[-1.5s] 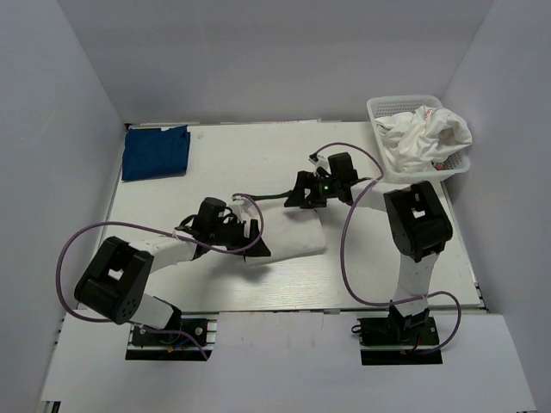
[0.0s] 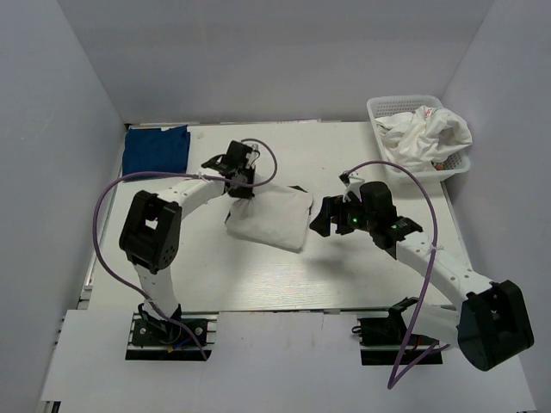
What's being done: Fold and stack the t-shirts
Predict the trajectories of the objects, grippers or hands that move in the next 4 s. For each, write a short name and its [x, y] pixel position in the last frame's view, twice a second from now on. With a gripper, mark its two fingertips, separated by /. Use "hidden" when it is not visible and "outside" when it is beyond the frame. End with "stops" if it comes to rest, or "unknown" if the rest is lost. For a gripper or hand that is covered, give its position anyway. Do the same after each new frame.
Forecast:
folded white t-shirt: [270, 216] [235, 182] [198, 156] [181, 134] [175, 131] [166, 139] [156, 141] [150, 145] [150, 145]
robot's left gripper: [248, 196]/[248, 196] [208, 163]/[209, 163] [165, 122]/[166, 122] [158, 110]/[158, 110] [155, 108]/[156, 108] [134, 125]/[134, 125] [111, 125]/[137, 132] [129, 122]/[156, 122] [215, 187]/[236, 185]
robot's right gripper: [311, 225]/[331, 220] [312, 225]/[333, 220] [312, 226]/[333, 221] [312, 226]/[334, 222] [313, 227]/[335, 223] [314, 227]/[336, 224] [315, 229]/[338, 226] [326, 217]/[350, 216] [322, 220]/[344, 220]

